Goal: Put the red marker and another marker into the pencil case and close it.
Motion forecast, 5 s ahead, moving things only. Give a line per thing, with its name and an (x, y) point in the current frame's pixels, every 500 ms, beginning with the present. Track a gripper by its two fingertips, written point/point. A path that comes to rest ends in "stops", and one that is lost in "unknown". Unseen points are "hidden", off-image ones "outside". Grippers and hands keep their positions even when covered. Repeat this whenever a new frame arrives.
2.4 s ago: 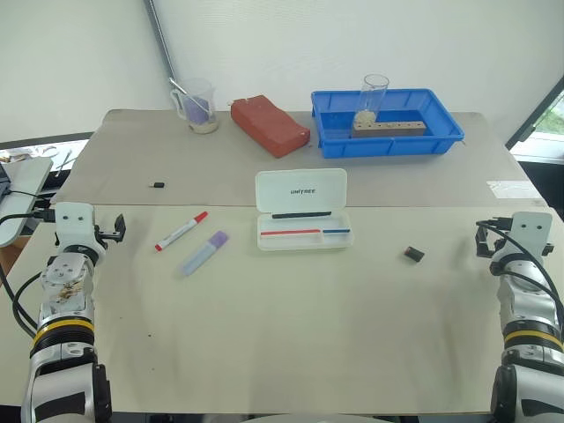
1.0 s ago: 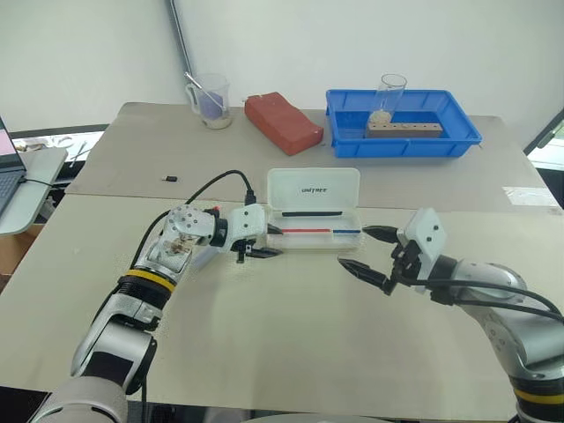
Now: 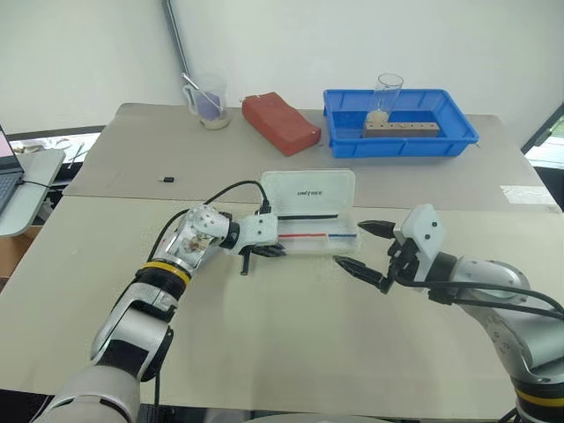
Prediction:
translucent white pencil case: (309, 212) (312, 233) (313, 249) stops
white marker with red cap: (189, 226) (191, 226) (192, 226) (191, 226) (190, 226) (193, 225) (199, 227) (231, 236) (262, 245) (294, 252) (309, 260)
left gripper: (285, 248)/(286, 254) (285, 270)/(286, 276) (286, 288)/(287, 294) (285, 281)/(281, 307) (270, 262)/(269, 306) (183, 224)/(201, 254) (176, 212)/(199, 230) (211, 226)/(226, 241) (247, 240)/(253, 251) (283, 248)/(284, 258) (291, 249)/(294, 262)
right gripper: (357, 224)/(332, 256) (358, 231)/(335, 265) (358, 240)/(337, 276) (357, 238)/(337, 273) (356, 233)/(336, 268) (333, 212)/(317, 254) (311, 203)/(299, 249) (325, 210)/(311, 253) (340, 216)/(324, 258) (351, 228)/(333, 266) (352, 236)/(333, 274)

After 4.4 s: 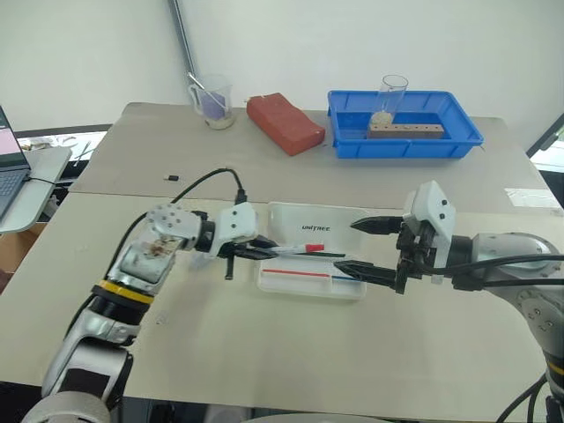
white marker with red cap: (291, 249) (309, 260) (306, 258) stops
left gripper: (279, 246)/(279, 256) (299, 255)/(300, 265) (262, 226)/(269, 251) (216, 209)/(232, 241) (211, 238)/(223, 252) (249, 249)/(255, 262) (298, 256)/(297, 273) (294, 266)/(293, 284) (293, 269)/(292, 286) (294, 258)/(291, 290) (315, 217)/(310, 266)
right gripper: (350, 226)/(333, 263) (354, 238)/(335, 276) (342, 228)/(324, 268) (320, 217)/(304, 260) (304, 218)/(293, 264) (320, 224)/(308, 268) (345, 232)/(330, 271) (347, 233)/(330, 272) (348, 232)/(330, 271) (359, 234)/(340, 270) (399, 238)/(376, 268)

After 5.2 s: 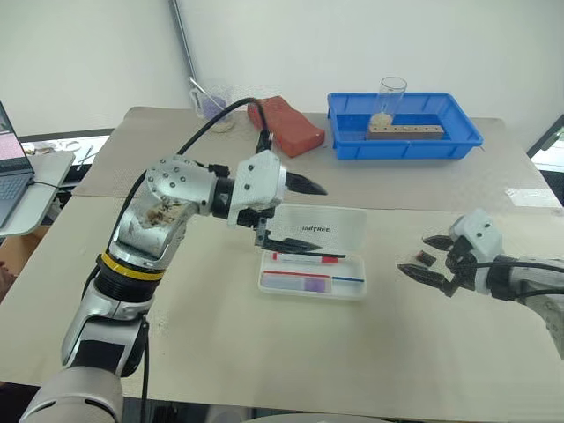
translucent white pencil case: (314, 253) (314, 253) (313, 253) (313, 252) (316, 252) (317, 252) (318, 253) (318, 253) (321, 256) (321, 266) (321, 276)
small black eraser: (426, 258) (426, 258) (395, 261) (358, 264) (351, 283) (351, 288) (353, 290) (353, 290) (357, 293) hidden hidden
left gripper: (328, 194)/(323, 248) (342, 199)/(334, 256) (320, 213)/(313, 266) (293, 231)/(286, 279) (294, 255)/(287, 307) (296, 252)/(289, 304) (264, 195)/(271, 235) (268, 182)/(267, 184) (281, 205)/(279, 210) (288, 230)/(286, 233) (291, 256)/(289, 259)
right gripper: (422, 241)/(397, 266) (426, 246)/(404, 267) (390, 254)/(379, 267) (349, 261)/(348, 269) (342, 278)/(341, 288) (344, 269)/(343, 300) (354, 231)/(343, 270) (358, 196)/(333, 233) (356, 181)/(329, 221) (358, 205)/(336, 244) (359, 232)/(341, 270)

